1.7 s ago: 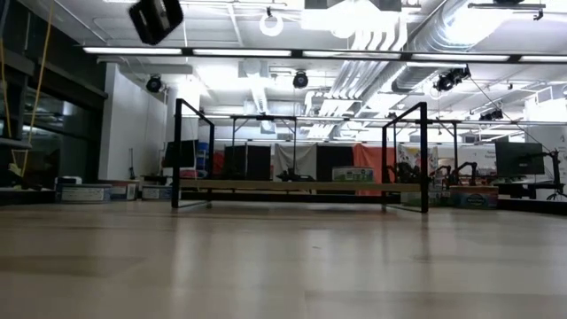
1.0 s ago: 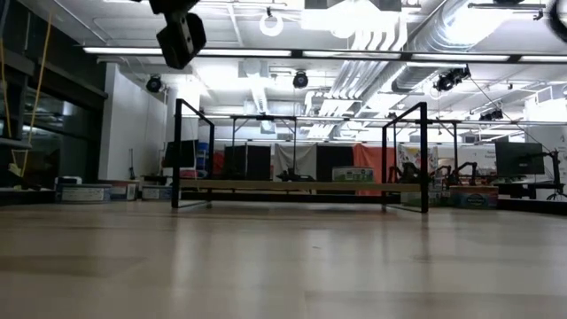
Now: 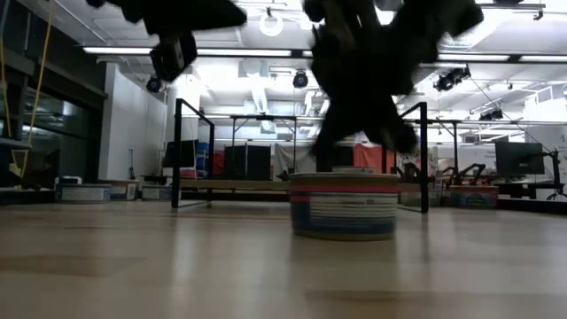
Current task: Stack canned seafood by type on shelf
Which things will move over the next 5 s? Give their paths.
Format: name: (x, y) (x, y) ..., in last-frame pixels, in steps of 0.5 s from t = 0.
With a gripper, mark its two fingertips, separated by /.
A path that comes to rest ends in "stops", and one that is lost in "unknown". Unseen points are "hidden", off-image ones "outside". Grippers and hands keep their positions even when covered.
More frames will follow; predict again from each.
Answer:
blue and pink seafood can: (344, 206) (342, 206) (341, 206) (344, 207) (338, 205) (316, 190) (286, 179) (269, 180) stops
robot's left gripper: (242, 24)/(242, 24) (294, 121)/(294, 120) (296, 168)/(296, 168) (305, 141)/(305, 141) (298, 164)/(298, 164) (285, 181)/(285, 181) (275, 165)/(275, 164) (208, 88)/(208, 88) (168, 75)/(168, 75) (130, 59)/(130, 59) (127, 58)/(127, 58)
robot's right gripper: (310, 148)/(310, 148) (457, 137)/(457, 137) (434, 201)/(434, 201) (426, 218)/(426, 218) (394, 212)/(394, 212) (359, 162)/(359, 162) (316, 97)/(316, 97) (329, 70)/(329, 70) (263, 97)/(265, 98) (221, 106)/(271, 125) (240, 145)/(297, 156)

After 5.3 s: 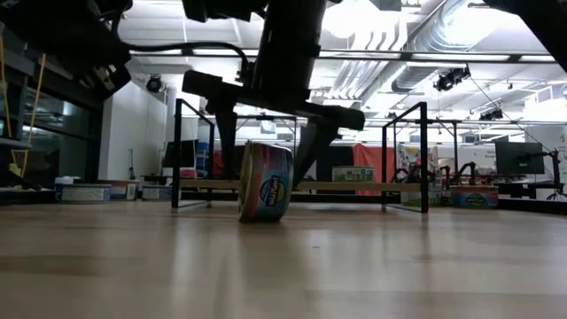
blue and pink seafood can: (266, 181) (293, 168) (284, 144) (259, 118) (241, 124) (236, 151) (227, 158) (222, 159) (219, 162) (217, 165) (214, 167)
robot's left gripper: (128, 55)/(128, 54) outside outside outside (198, 9)/(198, 9) outside outside (166, 0)/(166, 0) outside outside outside
robot's right gripper: (231, 179)/(290, 188) (277, 153)/(303, 154) (312, 125)/(334, 128) (269, 103)/(280, 124) (256, 119)/(267, 135) (230, 142)/(239, 157) (225, 140)/(244, 167) (221, 138)/(240, 166) (240, 119)/(264, 143) (291, 77)/(320, 99) (454, 84)/(455, 86)

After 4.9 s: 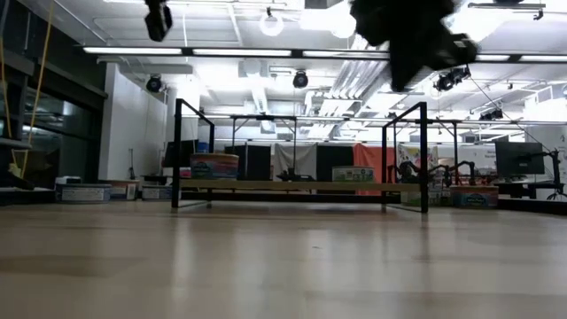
green and white seafood can: (421, 198) (421, 198) (421, 198) (421, 198) (421, 198) (421, 198) (421, 198) (421, 198) (431, 198) (444, 200) (452, 200)
robot's left gripper: outside outside (208, 24)/(208, 24) (208, 62)/(208, 62) (215, 51)/(215, 51) (217, 53)/(217, 53) stops
robot's right gripper: (399, 89)/(401, 91) outside outside (487, 125)/(487, 125) (430, 132)/(430, 132) (419, 179)/(419, 179) (423, 186)/(423, 186) (430, 187)/(430, 187) (426, 188)/(426, 188) (444, 197)/(444, 197) (461, 193)/(461, 193)

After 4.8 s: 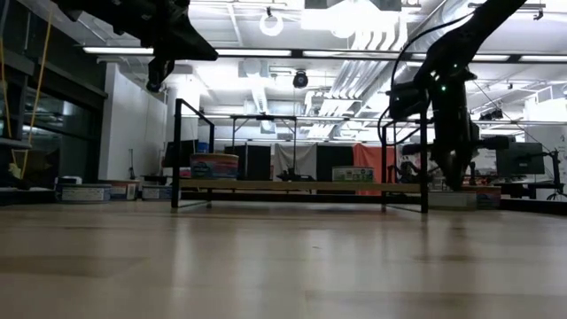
blue and pink seafood can: (214, 167) (214, 167) (213, 167) (213, 167) (213, 167) (213, 167) (213, 167) (210, 167) (195, 166) (184, 166) (181, 166)
black-framed wooden shelf: (299, 164) (299, 164) (299, 164) (299, 164) (299, 164) (299, 164) (299, 164) (296, 164) (278, 164) (266, 164) (262, 164)
green and white seafood can: (353, 175) (353, 175) (353, 175) (353, 175) (353, 175) (353, 175) (353, 175) (350, 175) (336, 175) (326, 175) (323, 175)
robot's left gripper: (216, 56)/(216, 56) (216, 55)/(216, 55) (215, 54)/(215, 54) (227, 4)/(227, 4) outside outside outside outside outside outside outside
robot's right gripper: (460, 193)/(460, 193) (473, 177)/(473, 177) (487, 150)/(487, 150) (430, 135)/(430, 135) (420, 123)/(420, 123) (410, 117)/(410, 117) (420, 117)/(420, 117) (412, 125)/(412, 125) (384, 129)/(384, 129) (422, 121)/(422, 121) (450, 164)/(450, 164)

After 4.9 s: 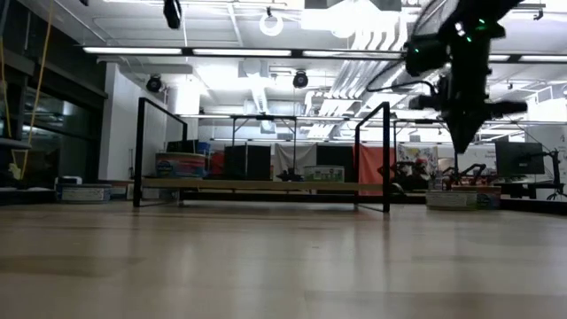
green and white seafood can: (452, 200) (452, 200) (452, 200) (451, 200) (449, 200) (450, 200) (467, 204) (442, 210) (402, 215) (373, 215) (373, 215)
robot's left gripper: outside outside outside outside outside outside outside outside (312, 50)/(312, 50) (321, 132)/(321, 132) (316, 154)/(316, 154)
robot's right gripper: (457, 155)/(457, 155) (454, 192)/(454, 192) (456, 194)/(456, 194) (456, 194)/(456, 194) (451, 193)/(451, 193) (451, 193)/(451, 193) (479, 198)/(479, 198) (502, 208)/(502, 208) (381, 136)/(381, 136) (500, 200)/(500, 200) (462, 234)/(462, 234)

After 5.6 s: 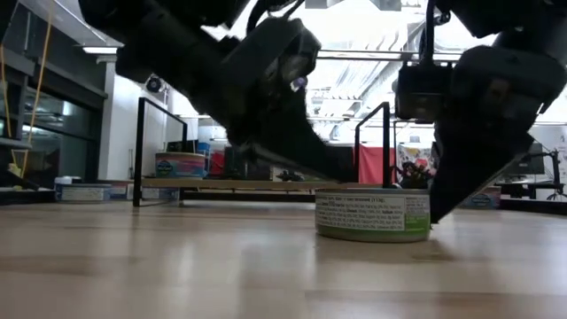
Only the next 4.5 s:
green and white seafood can: (373, 215) (350, 195) (338, 183) (332, 177) (343, 177) (324, 131) (306, 85) (303, 90) (319, 142) (328, 154)
robot's left gripper: (338, 181)/(338, 181) (305, 200)/(305, 200) (291, 216)/(291, 216) (241, 171)/(241, 171) (216, 61)/(216, 61) outside outside outside outside outside
robot's right gripper: (424, 221)/(424, 221) (392, 190)/(392, 190) (331, 97)/(331, 97) outside/(313, 0) (370, 48)/(322, 82) (368, 156)/(317, 160) (317, 44)/(309, 50) (303, 96)/(306, 91) (319, 143)/(320, 137) (324, 152)/(325, 145)

